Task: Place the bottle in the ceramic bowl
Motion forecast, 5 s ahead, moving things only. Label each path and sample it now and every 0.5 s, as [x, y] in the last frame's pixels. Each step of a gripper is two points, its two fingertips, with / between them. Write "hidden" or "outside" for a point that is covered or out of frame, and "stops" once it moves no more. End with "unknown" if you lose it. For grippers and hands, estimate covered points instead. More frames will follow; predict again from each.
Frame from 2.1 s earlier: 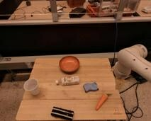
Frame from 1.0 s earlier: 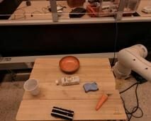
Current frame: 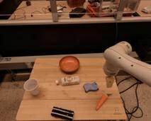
robot's right gripper: [108, 87]/[104, 70] [103, 86]/[98, 69] [98, 85]/[93, 68] [92, 84]/[86, 69] [89, 85]/[82, 69] [86, 85]/[78, 71] [84, 86]/[75, 73] [83, 87]/[74, 74] [82, 88]/[73, 76] [81, 89]/[73, 77] [80, 89]/[72, 78]

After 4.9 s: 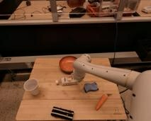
small plastic bottle with white label: [69, 81] [69, 81] [69, 81] [70, 84] [70, 84] [71, 85] [72, 85] [73, 83] [74, 81] [74, 79] [74, 78]
robot's right gripper: [81, 89]/[72, 78] [81, 89]/[72, 78] [81, 90]/[72, 78] [80, 89]/[74, 80] [80, 88]/[75, 82] [79, 85]/[78, 84] [81, 83]/[80, 82] [82, 81]/[82, 80] [83, 79]/[83, 78] [83, 77]/[83, 76] [83, 76]/[82, 76]

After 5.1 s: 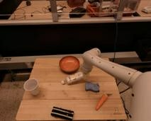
small plastic bottle with white label: [73, 78] [73, 77] [73, 76] [72, 75] [71, 75] [71, 75] [72, 74] [72, 73] [71, 72] [71, 71] [71, 67]
robot's right gripper: [83, 76]/[82, 76] [82, 75]/[82, 75] [82, 74]/[81, 73] [80, 73]/[80, 72] [80, 73]/[80, 72] [80, 73]/[80, 72] [81, 73]/[80, 72] [80, 72]/[80, 71] [80, 71]/[80, 71] [80, 70]/[80, 69] [80, 67]/[79, 66]

